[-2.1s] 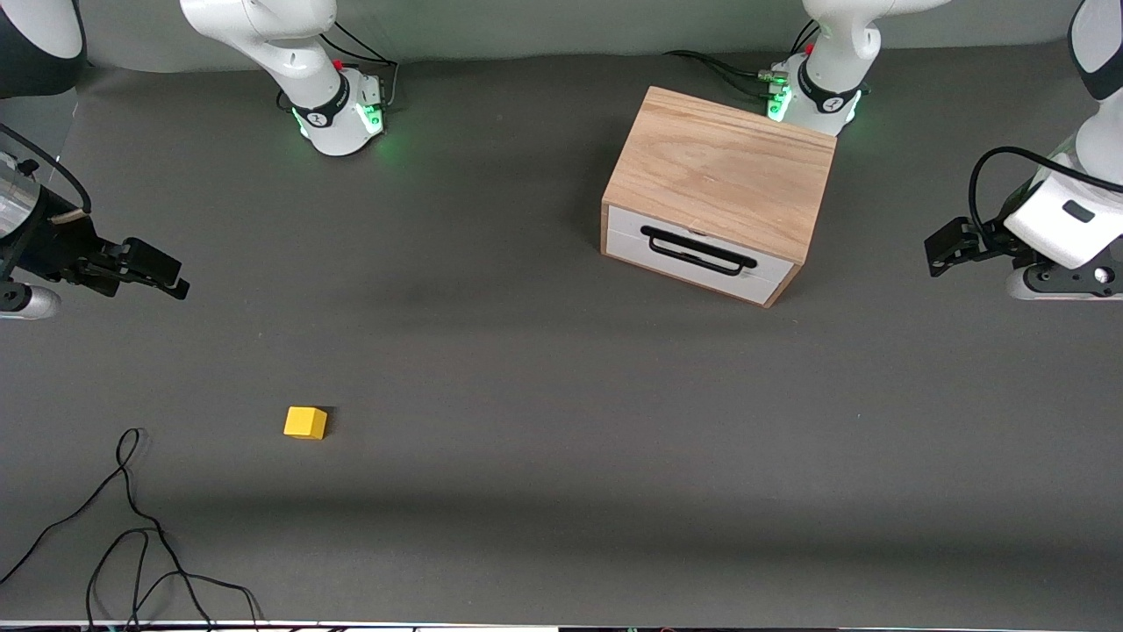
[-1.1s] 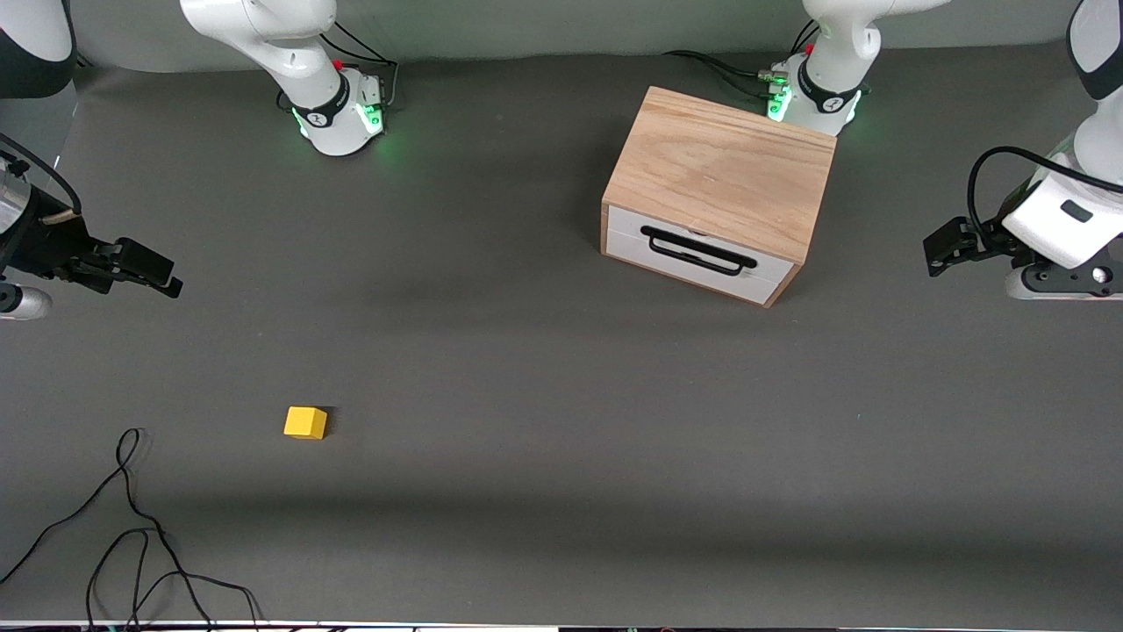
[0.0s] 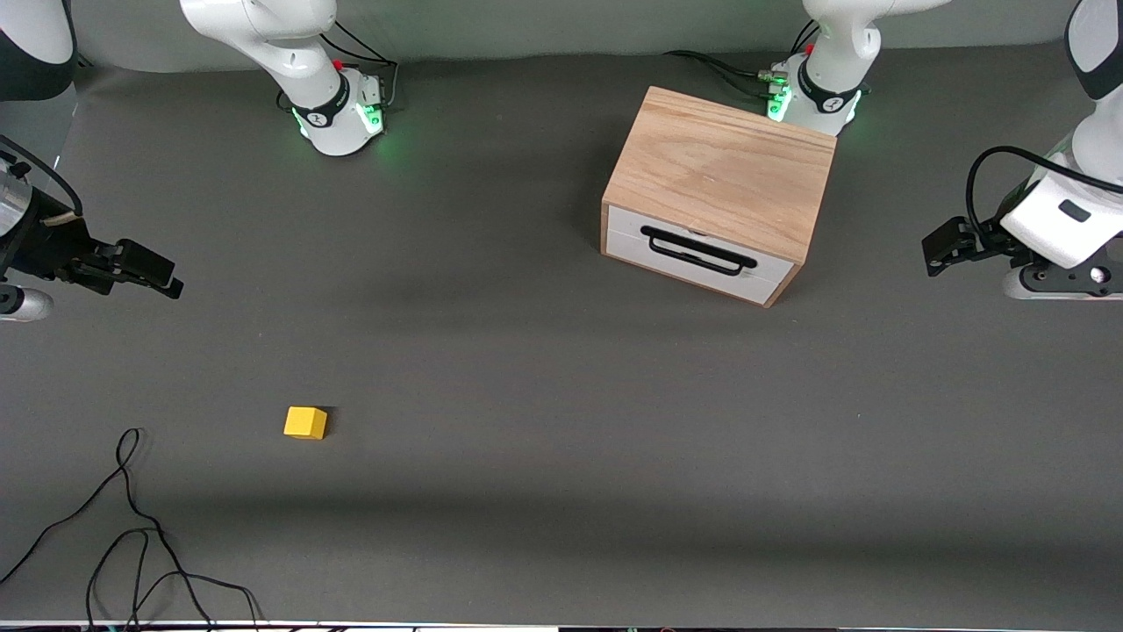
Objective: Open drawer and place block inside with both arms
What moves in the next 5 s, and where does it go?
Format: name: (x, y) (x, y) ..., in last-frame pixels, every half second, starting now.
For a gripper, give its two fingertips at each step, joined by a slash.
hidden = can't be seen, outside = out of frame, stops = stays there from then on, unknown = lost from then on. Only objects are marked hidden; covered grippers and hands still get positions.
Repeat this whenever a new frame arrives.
robot's left gripper: (933, 270)/(1012, 269) (933, 270)/(1012, 269) (913, 267)/(987, 268) (841, 257)/(907, 245) (766, 271)/(819, 239) (716, 289)/(755, 246) (686, 298)/(719, 255) (677, 300)/(703, 257) (678, 295)/(705, 253) (674, 305)/(699, 264) (673, 310)/(700, 270)

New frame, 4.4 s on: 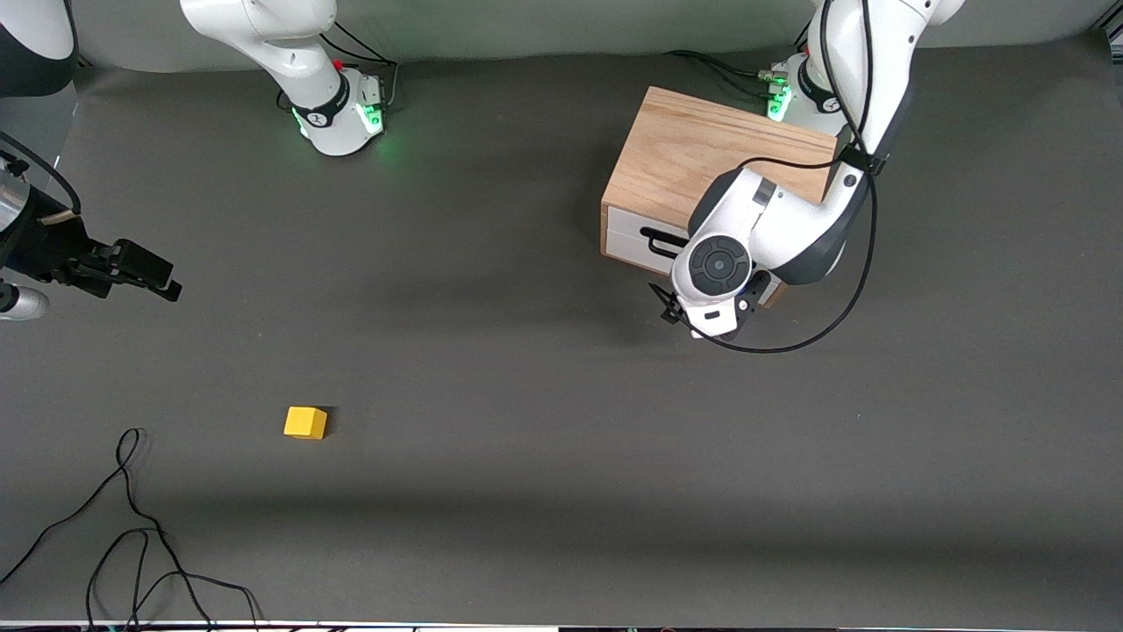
white-fronted drawer with black handle: (697, 253) (696, 254) (695, 257) (694, 261) (692, 263) (690, 267) stops
robot's left gripper: (674, 305)/(699, 263) (673, 309)/(700, 268) (671, 322)/(697, 281) (669, 333)/(695, 291) (667, 339)/(693, 297) (695, 363)/(726, 318) (681, 362)/(711, 319) (670, 361)/(698, 318) (665, 345)/(692, 303) (667, 354)/(694, 312) (664, 367)/(693, 325)
robot's right gripper: (111, 291)/(175, 294) (115, 293)/(179, 295) (118, 296)/(182, 298) (129, 317)/(192, 320) (182, 368)/(238, 372) (211, 386)/(263, 391) (232, 397)/(281, 402) (257, 403)/(303, 408) (274, 413)/(317, 419) (281, 418)/(324, 423) (290, 425)/(315, 429)

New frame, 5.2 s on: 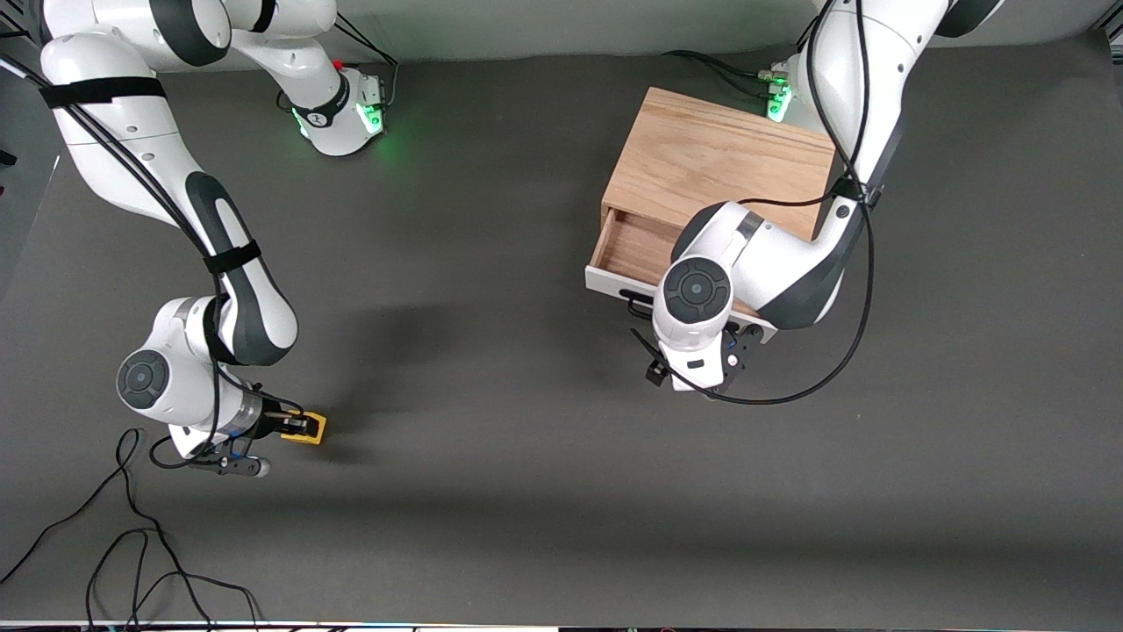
yellow block: (304, 427) (285, 424) (357, 377) (467, 317) (617, 261) (658, 263) hidden hidden hidden (653, 269) (653, 269)
robot's left gripper: (663, 370)/(692, 328) (663, 381)/(694, 338) (731, 344)/(776, 300) (896, 281)/(970, 252) (969, 289)/(1046, 276) (918, 282)/(987, 272) (941, 245)/(1017, 237) (941, 255)/(1017, 248) (937, 252)/(1012, 245) (919, 247)/(995, 243) (917, 247)/(994, 243)
robot's right gripper: (288, 428)/(313, 431) (265, 425)/(293, 429) (280, 392)/(310, 400) (444, 313)/(477, 323) (623, 246)/(658, 249) (639, 262)/(670, 266) (639, 259)/(669, 262) (633, 263)/(663, 268) (632, 265)/(668, 272) (620, 260)/(672, 269) (483, 283)/(541, 304)

